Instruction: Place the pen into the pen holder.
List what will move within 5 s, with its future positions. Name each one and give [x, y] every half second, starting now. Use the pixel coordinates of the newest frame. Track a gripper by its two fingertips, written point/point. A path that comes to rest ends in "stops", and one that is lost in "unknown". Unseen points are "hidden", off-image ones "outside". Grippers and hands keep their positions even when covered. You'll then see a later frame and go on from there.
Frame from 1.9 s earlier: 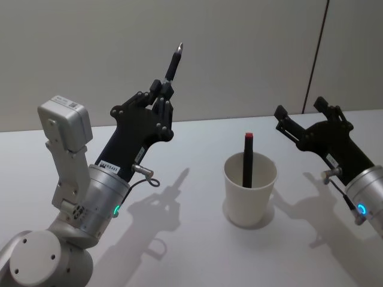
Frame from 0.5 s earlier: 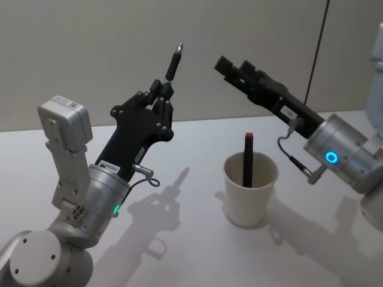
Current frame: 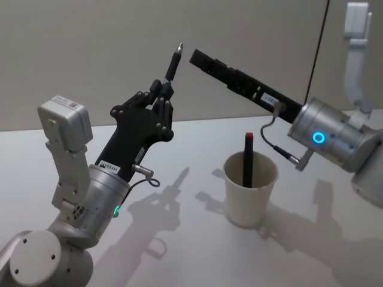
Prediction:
robot's right gripper: [194, 54]/[214, 62] [182, 54]/[203, 63] [173, 56]/[194, 65] [163, 57]/[185, 66] [155, 60]/[177, 68] [149, 62]/[171, 69] [151, 64]/[164, 68] [157, 66]/[161, 67] stops

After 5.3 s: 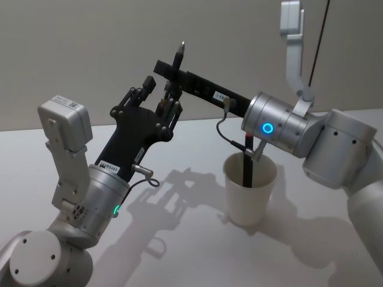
black pen with silver tip: [169, 87] [170, 83] [187, 50] [223, 5] [256, 3] [287, 37] [299, 93] [306, 109] [305, 113] [282, 113] [257, 127]
robot's left gripper: [154, 81]/[179, 88] [144, 78]/[186, 90] [145, 78]/[190, 92] [145, 78]/[190, 92] [144, 78]/[189, 92] [132, 74]/[178, 88] [87, 56]/[136, 70] [67, 46]/[117, 61] [61, 43]/[112, 58] stops
robot's right gripper: [158, 65]/[161, 67] [158, 65]/[162, 66] [173, 29]/[176, 31] outside outside outside [291, 94]/[296, 92] [298, 109]/[304, 106] [294, 86]/[300, 82] [267, 90]/[274, 85] [238, 110]/[243, 105]

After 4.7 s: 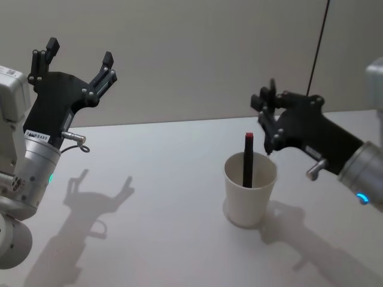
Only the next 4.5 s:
black pen with silver tip: [271, 117] [248, 133] [245, 170] stops
black marker with red end: [248, 170] [248, 170] [255, 171] stops
robot's left gripper: [58, 42]/[110, 57] [58, 42]/[110, 57] [58, 42]/[110, 57] [58, 42]/[110, 57] [58, 42]/[110, 57] [89, 58]/[136, 74] [151, 96]/[191, 115] [159, 101]/[197, 120] stops
robot's right gripper: [252, 99]/[258, 94] [230, 115]/[237, 108] [214, 126]/[236, 105] [219, 119]/[255, 87] [268, 91]/[312, 60] [339, 66]/outside [377, 57]/outside [347, 89]/outside [310, 122]/[353, 108] [294, 133]/[335, 120]

